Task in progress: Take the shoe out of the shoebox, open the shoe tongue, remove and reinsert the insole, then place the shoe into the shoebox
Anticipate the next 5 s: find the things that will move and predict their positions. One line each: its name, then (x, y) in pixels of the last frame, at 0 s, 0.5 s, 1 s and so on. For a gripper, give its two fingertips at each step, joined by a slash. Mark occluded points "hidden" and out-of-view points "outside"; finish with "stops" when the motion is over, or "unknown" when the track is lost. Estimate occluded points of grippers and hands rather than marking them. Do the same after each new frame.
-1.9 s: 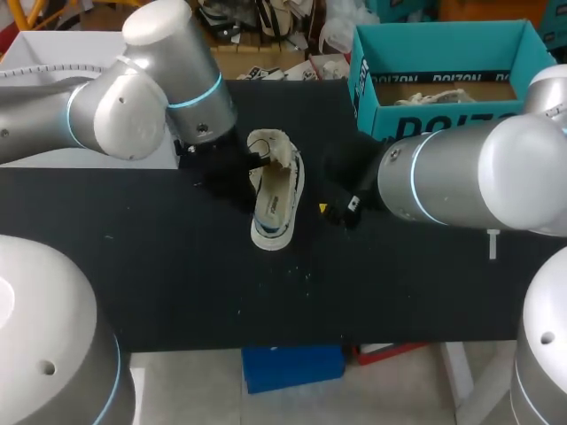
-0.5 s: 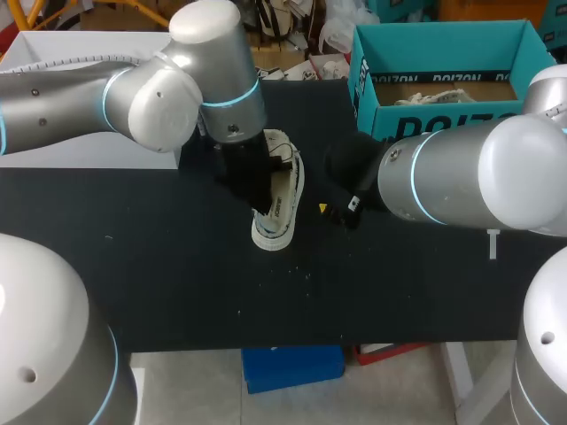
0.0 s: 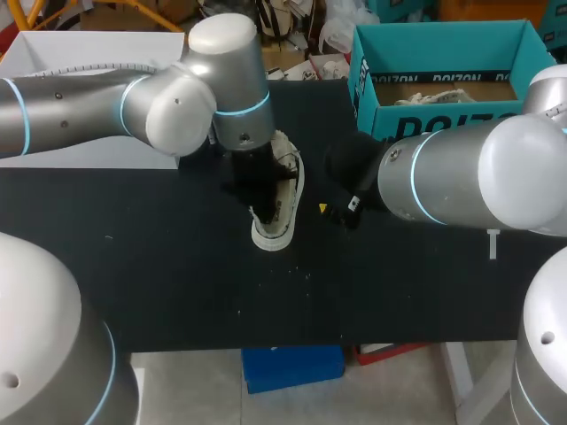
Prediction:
robot's left gripper: (270, 221)/(270, 221) (266, 198)/(266, 198) (219, 147)/(219, 147) (225, 125)/(225, 125) (257, 123)/(257, 123) (269, 151)/(269, 151) (263, 173)/(263, 173) (243, 154)/(243, 154) (262, 170)/(262, 170) (269, 183)/(269, 183) (217, 176)/(217, 176)

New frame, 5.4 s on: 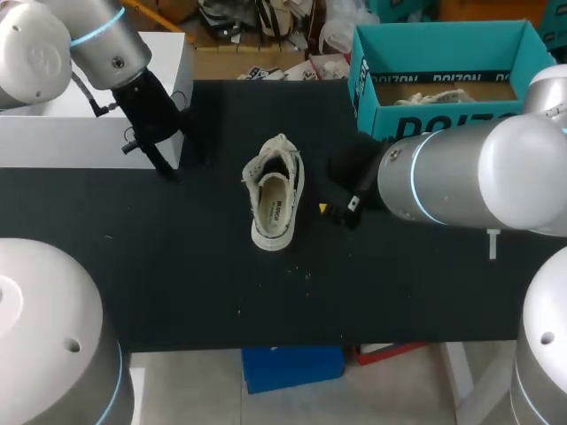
robot's left gripper: (205, 168)/(185, 181) (204, 157)/(170, 185) (171, 147)/(151, 176) (156, 142)/(149, 173) (147, 143)/(142, 177) stops
robot's right gripper: (324, 206)/(350, 162) (324, 206)/(350, 162) (324, 206)/(350, 162) (324, 206)/(350, 162) (324, 206)/(350, 162) (324, 206)/(350, 162) (324, 206)/(350, 162) (322, 205)/(351, 164) (283, 178)/(324, 155) (264, 173)/(308, 158) (280, 170)/(315, 168)

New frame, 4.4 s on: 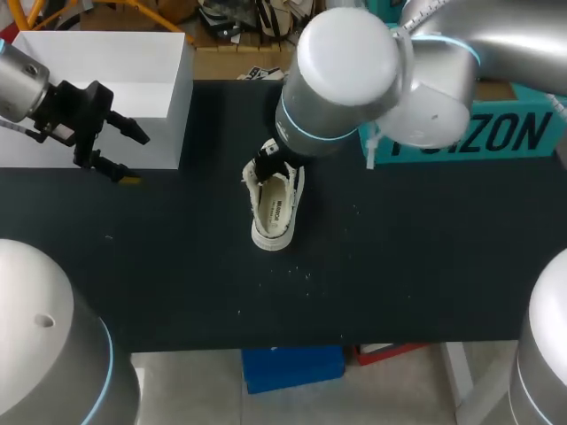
black and white canvas shoe: (276, 190) (276, 190) (276, 190) (276, 190) (276, 190) (276, 190) (261, 166) (304, 118) (321, 100) (365, 78) (404, 44)
white insole: (276, 197) (276, 197) (276, 197) (276, 197) (276, 197) (276, 197) (262, 174) hidden hidden hidden hidden
robot's right gripper: (266, 175)/(309, 156) (274, 169)/(313, 165) (294, 170)/(314, 170) (289, 172)/(309, 172) (288, 183)/(311, 183) (290, 193)/(304, 192) (278, 162)/(278, 162) (316, 109)/(317, 109) (325, 91)/(326, 90) (359, 63)/(359, 62) (398, 28)/(398, 28)

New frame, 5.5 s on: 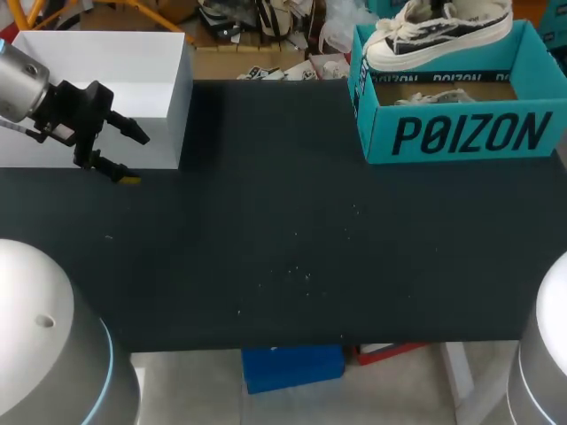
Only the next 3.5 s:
black and white canvas shoe: (438, 32) (455, 29) (452, 44) (447, 57) (442, 70) (437, 83) stops
robot's right gripper: (434, 14)/(434, 14) (451, 14)/(451, 14) (448, 32)/(448, 31) (440, 51)/(440, 51) (432, 61)/(432, 61) (432, 63)/(431, 56) (439, 44)/(438, 37) (433, 44)/(433, 33)

